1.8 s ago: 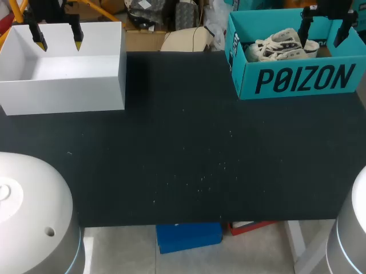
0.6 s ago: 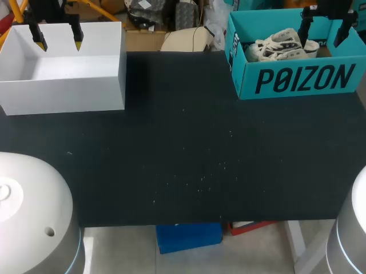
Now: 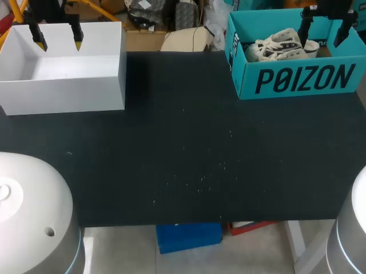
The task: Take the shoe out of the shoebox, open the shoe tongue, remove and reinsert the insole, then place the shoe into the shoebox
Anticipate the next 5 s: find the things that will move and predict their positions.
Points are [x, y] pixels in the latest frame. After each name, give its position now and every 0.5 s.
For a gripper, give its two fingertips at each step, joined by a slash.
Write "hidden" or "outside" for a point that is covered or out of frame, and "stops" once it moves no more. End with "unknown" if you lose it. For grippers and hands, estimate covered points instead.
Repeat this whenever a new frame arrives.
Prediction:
black and white canvas shoe: [287, 63] [287, 63] [287, 63] [287, 63] [287, 63] [287, 63] [287, 63] [294, 57] [301, 44] [290, 34] [255, 49]
robot's right gripper: [304, 47]/[333, 46] [307, 49]/[331, 40] [308, 58]/[321, 41] [303, 48]/[302, 37] [299, 49]/[296, 42] [293, 60]/[292, 55] [290, 68]/[288, 64] [295, 60]/[295, 60] [302, 39]/[302, 39] [298, 18]/[298, 18] [256, 34]/[256, 34]

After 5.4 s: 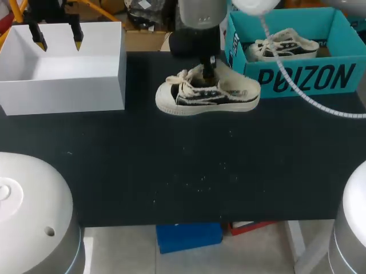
black and white canvas shoe: [208, 92] [195, 110] [183, 128] [175, 139] stops
robot's right gripper: [210, 78]/[210, 78] [183, 116]/[183, 116] [176, 131]/[175, 126] [175, 123]/[173, 100] [200, 122]/[193, 99] [207, 122]/[199, 99] [208, 123]/[202, 100] [217, 138]/[213, 115] [212, 148]/[212, 127] [207, 152]/[208, 131] [204, 154]/[206, 133]

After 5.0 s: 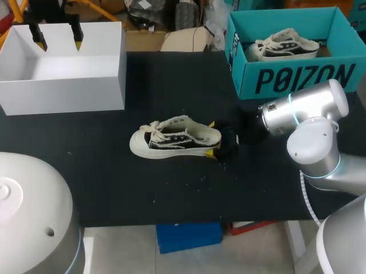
robot's left gripper: [47, 49]/[76, 49] [49, 47]/[79, 46] [89, 53]/[120, 53] [104, 61]/[136, 61] [126, 69]/[157, 70] [156, 94]/[186, 100] [167, 115]/[196, 123] [167, 124]/[193, 134] [165, 126]/[182, 134] [176, 130]/[177, 130] [175, 121]/[176, 121]

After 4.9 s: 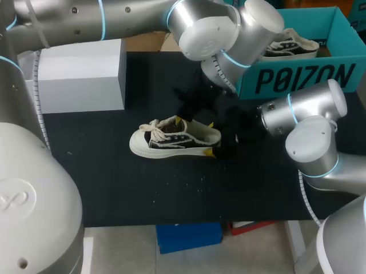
robot's left gripper: [178, 123]/[179, 123] [157, 122]/[158, 122] [137, 122]/[150, 126] [118, 124]/[146, 132] [114, 132]/[142, 137] [125, 116]/[151, 124] [166, 104]/[171, 106] [173, 104]/[173, 104] [178, 107]/[178, 107] [185, 125]/[185, 125] [184, 132]/[184, 132]

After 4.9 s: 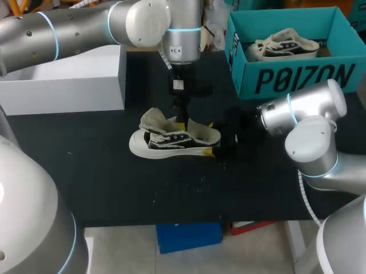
robot's left gripper: [184, 132]/[184, 132] [182, 137]/[182, 137] [184, 145]/[184, 145] [187, 150]/[187, 150] [188, 149]/[187, 151] [183, 144]/[183, 150] [181, 145]/[180, 151] [178, 137]/[177, 145] [179, 133]/[178, 141] [181, 140]/[181, 141] [186, 141]/[186, 141]

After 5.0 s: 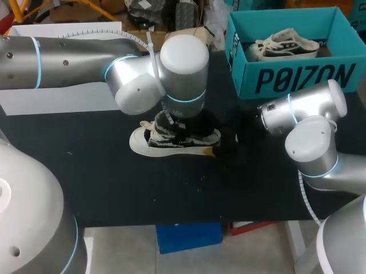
robot's left gripper: [186, 141]/[186, 141] [186, 137]/[186, 137] [183, 141]/[183, 141] [187, 144]/[187, 144] [188, 148]/[188, 148] [190, 146]/[188, 149] [187, 142]/[185, 149] [184, 141]/[182, 150] [184, 134]/[182, 143] [184, 139]/[183, 143] [186, 142]/[186, 143]

